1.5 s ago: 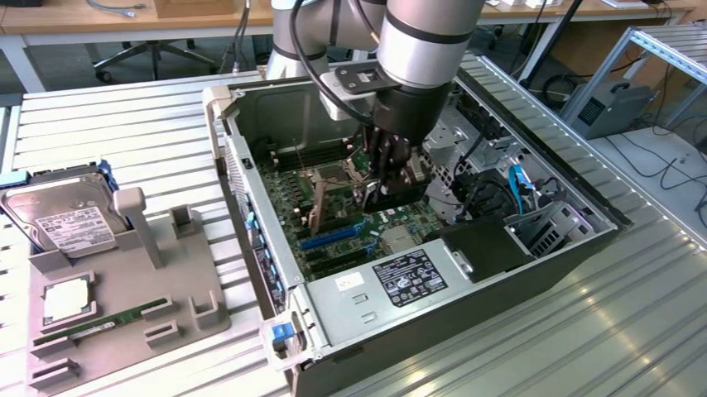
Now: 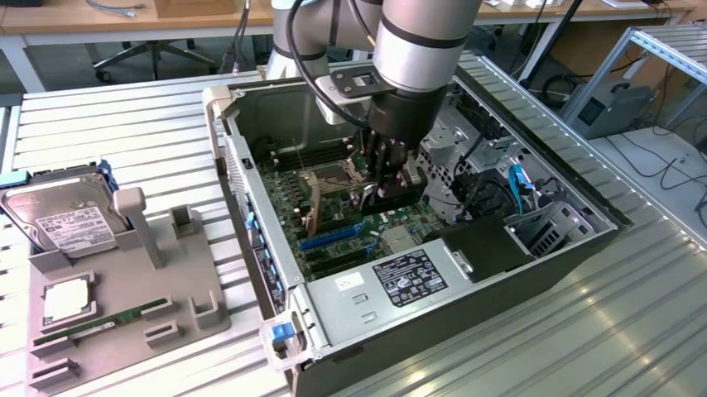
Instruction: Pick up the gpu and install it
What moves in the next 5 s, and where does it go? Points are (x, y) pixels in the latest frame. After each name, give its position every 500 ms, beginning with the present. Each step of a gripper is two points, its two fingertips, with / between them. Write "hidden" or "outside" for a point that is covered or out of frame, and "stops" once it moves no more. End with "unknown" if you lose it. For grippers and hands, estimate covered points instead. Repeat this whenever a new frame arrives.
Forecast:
graphics card with metal bracket: (368, 200) (367, 200) (366, 201) (365, 202) (362, 203) (359, 204) (355, 206) (351, 208) stops
gripper: (372, 191)/(377, 200) (371, 191)/(376, 201) (370, 192)/(376, 202) (369, 192)/(375, 202) (368, 193)/(374, 203) (363, 197)/(368, 207) (359, 199)/(364, 209) (354, 201)/(359, 211) stops

